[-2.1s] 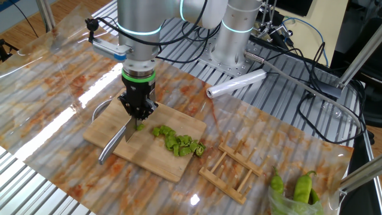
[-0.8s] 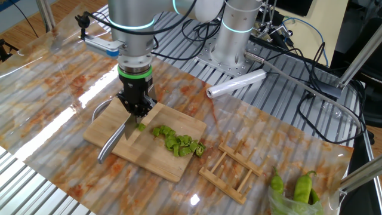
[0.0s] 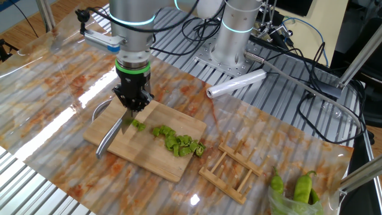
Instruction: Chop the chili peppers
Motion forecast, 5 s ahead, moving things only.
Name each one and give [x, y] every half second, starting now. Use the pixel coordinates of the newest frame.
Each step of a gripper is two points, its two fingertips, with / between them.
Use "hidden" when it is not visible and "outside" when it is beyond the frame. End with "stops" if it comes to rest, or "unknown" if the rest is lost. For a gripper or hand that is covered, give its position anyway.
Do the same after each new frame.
steel kitchen knife: [127, 116] [127, 116] [128, 119] [128, 119] [129, 115] [130, 113] [143, 119] [157, 124] [178, 126] [192, 128] [195, 130]
gripper: [133, 116]/[133, 116] [133, 116]/[133, 116] [135, 120]/[135, 120] [135, 120]/[135, 120] [135, 121]/[135, 121] [138, 112]/[138, 112] [145, 115]/[144, 115] [163, 119]/[163, 119] [187, 122]/[187, 122] [202, 126]/[202, 126] [202, 127]/[202, 127]

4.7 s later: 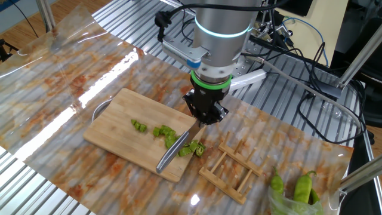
steel kitchen knife: [195, 129] [195, 130] [195, 131] [195, 131] [196, 132] [196, 132] [200, 137] [206, 145] [212, 153] [214, 160] [214, 165]
gripper: [202, 126]/[202, 126] [202, 127]/[202, 127] [202, 128]/[201, 128] [202, 128]/[201, 128] [202, 128]/[201, 128] [202, 128]/[202, 128] [217, 136]/[217, 136] [222, 143]/[222, 143] [223, 151]/[223, 151] [223, 158]/[222, 158] [221, 163]/[221, 163]

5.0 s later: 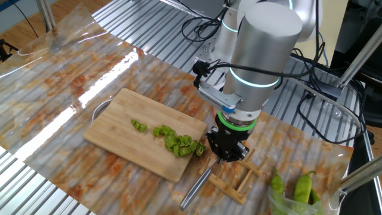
gripper: [221, 162]/[221, 162] [220, 165]/[219, 165] [219, 166]/[219, 166] [219, 167]/[219, 166] [219, 168]/[218, 168] [219, 167]/[219, 167] [222, 168]/[219, 166] [227, 166]/[221, 162] [229, 161]/[223, 157] [226, 151]/[220, 147] [211, 145]/[205, 141]

